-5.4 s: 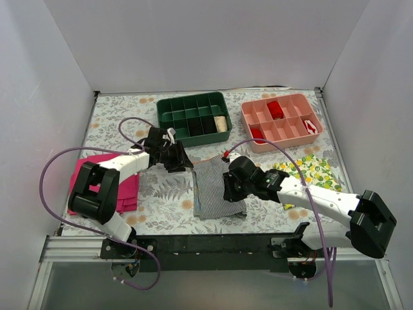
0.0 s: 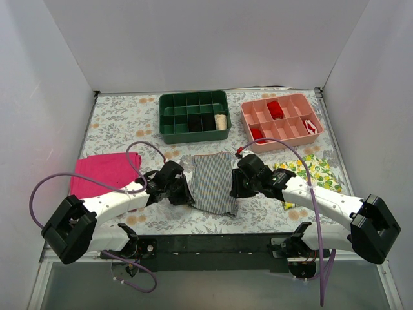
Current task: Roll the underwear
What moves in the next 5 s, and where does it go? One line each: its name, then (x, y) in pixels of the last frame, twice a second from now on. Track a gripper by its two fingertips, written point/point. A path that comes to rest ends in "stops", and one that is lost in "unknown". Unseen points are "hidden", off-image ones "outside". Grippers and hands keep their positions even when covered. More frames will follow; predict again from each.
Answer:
robot's left gripper: (193, 202)/(194, 201) (190, 200)/(192, 200) (188, 202)/(191, 201) (188, 203)/(192, 202) (189, 202)/(190, 202) (186, 198)/(187, 198) (184, 201)/(185, 200) (184, 200)/(185, 200) (183, 199)/(184, 199) (189, 202)/(190, 202) (189, 208)/(193, 207)
robot's right gripper: (231, 194)/(237, 193) (231, 195)/(237, 194) (231, 197)/(236, 196) (231, 197)/(237, 196) (231, 197)/(237, 196) (230, 198)/(235, 197) (225, 199)/(225, 199) (226, 213)/(226, 213) (229, 215)/(229, 215) (235, 220)/(235, 220) (236, 220)/(236, 220)

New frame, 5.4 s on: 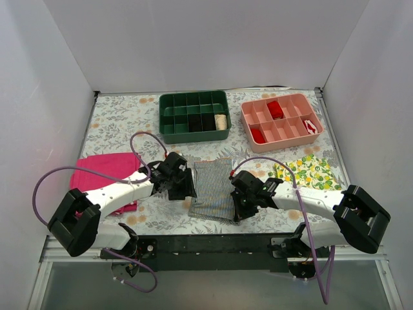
robot's left gripper: (185, 198)/(196, 196) (193, 192)/(199, 191) (195, 190)/(199, 190) (197, 188)/(198, 188) (194, 182)/(195, 182) (188, 185)/(196, 184) (191, 164)/(197, 162) (196, 165)/(198, 164) (196, 161)/(197, 161) (193, 163)/(200, 160) (184, 174)/(193, 171)
robot's right gripper: (236, 219)/(236, 219) (236, 219)/(236, 219) (236, 219)/(236, 219) (236, 220)/(236, 220) (236, 220)/(236, 220) (235, 220)/(235, 220) (235, 220)/(235, 220) (234, 220)/(234, 220) (234, 220)/(234, 220) (233, 220)/(235, 219) (227, 190)/(231, 189)

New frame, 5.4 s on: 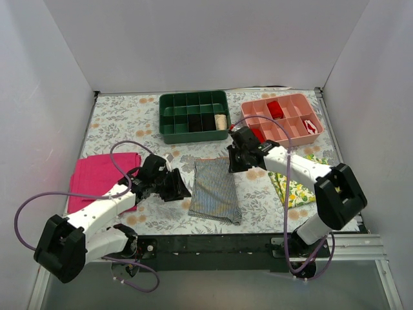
robot's left gripper: (184, 197)/(191, 195) (184, 211)/(189, 209) (185, 208)/(190, 206) (189, 205)/(191, 204) (189, 205)/(193, 204) (190, 207)/(191, 207) (190, 208)/(191, 208) (185, 208)/(193, 206) (205, 168)/(212, 167) (203, 169)/(207, 169) (201, 169)/(205, 169)
robot's right gripper: (230, 171)/(231, 171) (224, 164)/(224, 164) (223, 164)/(224, 164) (223, 165)/(223, 165) (223, 165)/(223, 165) (223, 166)/(224, 166) (224, 166)/(224, 166) (223, 166)/(224, 166) (227, 173)/(228, 172) (226, 206)/(226, 206) (231, 211)/(232, 211)

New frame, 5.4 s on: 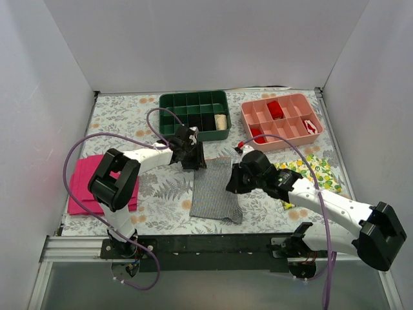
robot's left gripper: (198, 168)/(206, 167) (200, 163)/(208, 161) (197, 187)/(204, 186) (194, 185)/(203, 182) (204, 162)/(213, 160) (203, 165)/(212, 163) (202, 167)/(211, 165) (198, 161)/(208, 159) (194, 161)/(203, 159) (189, 159)/(202, 155) (185, 174)/(199, 169)
robot's right gripper: (227, 188)/(228, 188) (219, 165)/(220, 164) (213, 167)/(214, 166) (217, 169)/(219, 168) (228, 210)/(228, 210) (226, 213)/(226, 213) (230, 217)/(230, 217) (223, 196)/(223, 196) (229, 214)/(229, 214) (228, 212)/(228, 212) (228, 178)/(240, 177)

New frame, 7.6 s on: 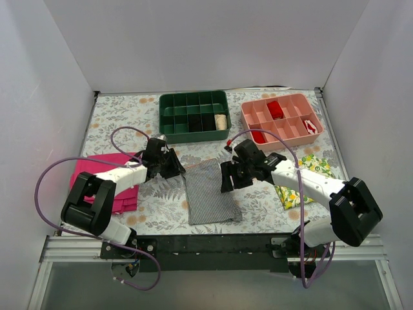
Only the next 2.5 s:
robot's right gripper: (221, 191)/(233, 187) (220, 199)/(232, 195) (204, 211)/(214, 203) (190, 224)/(196, 218) (188, 226)/(194, 218) (187, 226)/(193, 220)

